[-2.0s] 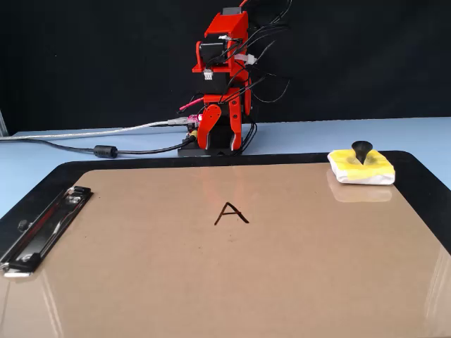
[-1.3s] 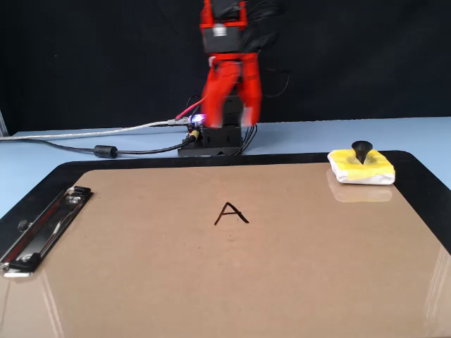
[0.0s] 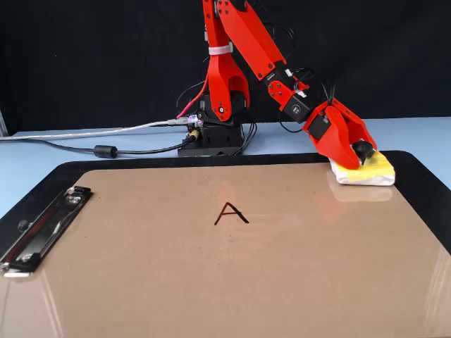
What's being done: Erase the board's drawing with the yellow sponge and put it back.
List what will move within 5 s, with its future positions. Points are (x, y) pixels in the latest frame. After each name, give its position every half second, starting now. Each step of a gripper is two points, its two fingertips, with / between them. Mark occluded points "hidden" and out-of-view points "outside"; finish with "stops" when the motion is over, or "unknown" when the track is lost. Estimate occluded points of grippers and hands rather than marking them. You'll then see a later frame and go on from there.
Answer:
yellow sponge with black knob: (362, 167) (362, 167) (312, 128) (254, 163) (225, 194) (224, 199) (229, 188) (231, 181) (230, 181) (229, 180) (221, 184)
red robot gripper: (357, 168)/(373, 151) (362, 167)/(373, 152) (309, 125)/(330, 115) (244, 162)/(267, 158) (211, 192)/(236, 192) (211, 197)/(235, 197) (217, 187)/(240, 187) (220, 181)/(242, 180) (219, 181)/(241, 180) (218, 180)/(239, 180) (209, 182)/(230, 182)

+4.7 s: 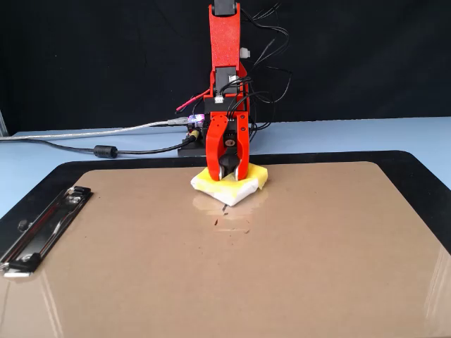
yellow sponge with black knob: (229, 180) (216, 186) (218, 191) (230, 195) (238, 201) (243, 210) (248, 216) (299, 130) (364, 141) (372, 159) (376, 168)
red robot gripper: (218, 180)/(239, 180) (203, 184)/(225, 184) (205, 188)/(227, 188) (217, 193)/(239, 193) (225, 200)/(248, 199) (230, 208)/(254, 207) (235, 216)/(260, 215) (294, 130)/(318, 123) (370, 142)/(381, 130) (370, 158)/(384, 144) (352, 104)/(371, 90)

